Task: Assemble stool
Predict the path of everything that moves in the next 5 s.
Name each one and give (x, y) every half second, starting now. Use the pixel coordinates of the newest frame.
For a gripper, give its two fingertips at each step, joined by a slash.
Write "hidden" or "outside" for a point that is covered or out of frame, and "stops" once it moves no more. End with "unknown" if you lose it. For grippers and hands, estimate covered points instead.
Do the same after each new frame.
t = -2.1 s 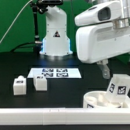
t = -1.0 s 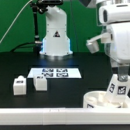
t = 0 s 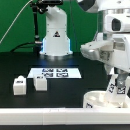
white stool leg: (118, 89) (118, 89) (116, 88) (115, 88) (115, 89) (115, 89) (114, 89) (114, 88) (114, 88) (113, 88) (113, 88)
gripper: (118, 86)/(112, 83) (117, 86)/(112, 82) (110, 86)/(114, 82) (109, 86)/(117, 82) (105, 85)/(117, 83) (108, 85)/(122, 84) (108, 84)/(122, 84) (111, 83)/(122, 84) (116, 82)/(123, 85) (117, 82)/(122, 86) (119, 74)/outside

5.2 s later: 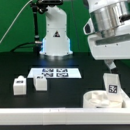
gripper: (117, 75)/outside (116, 73)/outside (113, 70)/outside (114, 72)/outside (116, 72)/outside (119, 74)/(129, 69) (121, 76)/(123, 71) (113, 83)/(116, 77) (113, 83)/(115, 78) (113, 82)/(116, 79) (110, 82)/(118, 79)

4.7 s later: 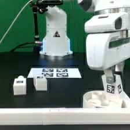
white stool leg: (113, 88) (114, 88) (116, 88) (116, 88) (116, 88) (118, 88) (119, 88) (118, 88) (116, 88) (115, 88) (114, 88)
round white stool seat: (103, 101) (103, 101) (103, 101) (103, 101) (103, 101) (103, 101) (102, 101) (102, 100) (101, 98) stops
gripper: (112, 82)/(117, 79) (109, 82)/(120, 80) (109, 81)/(123, 80) (109, 81)/(123, 80) (109, 79)/(122, 80) (112, 79)/(120, 80) (114, 79)/(119, 81) (117, 78)/(117, 82) (120, 79)/(113, 82) (121, 75)/(111, 82) (106, 68)/(101, 75)

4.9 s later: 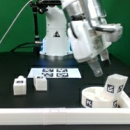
gripper: (106, 68)/(100, 75) (104, 69)/(101, 76) (86, 73)/(86, 78) (77, 76)/(94, 79) (74, 78)/(97, 78) (61, 82)/(85, 80) (49, 84)/(73, 82) (46, 85)/(69, 84) (34, 84)/(57, 84) (31, 85)/(53, 86) (36, 85)/(58, 85)

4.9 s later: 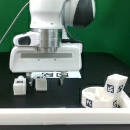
gripper: (33, 86)/(55, 86) (37, 81)/(59, 80) (38, 82)/(59, 81) (29, 81)/(50, 80) (30, 79)/(51, 79) (33, 81)/(53, 80) (33, 82)/(54, 81) (33, 85)/(53, 84) (35, 86)/(51, 84) (38, 85)/(48, 85) (41, 80)/(52, 80)

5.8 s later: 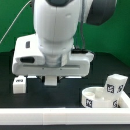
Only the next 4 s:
white stool leg: (51, 78) (56, 78) (58, 78) (61, 76) (66, 73) (72, 70) (78, 72) (87, 73) (93, 74)
gripper: (44, 81)/(56, 81) (48, 80)/(59, 80) (51, 76)/(63, 77) (54, 73)/(66, 73) (61, 67)/(74, 68) (63, 64)/(76, 65) (76, 66)/(88, 67) (80, 67)/(92, 68) (89, 68)/(100, 69)

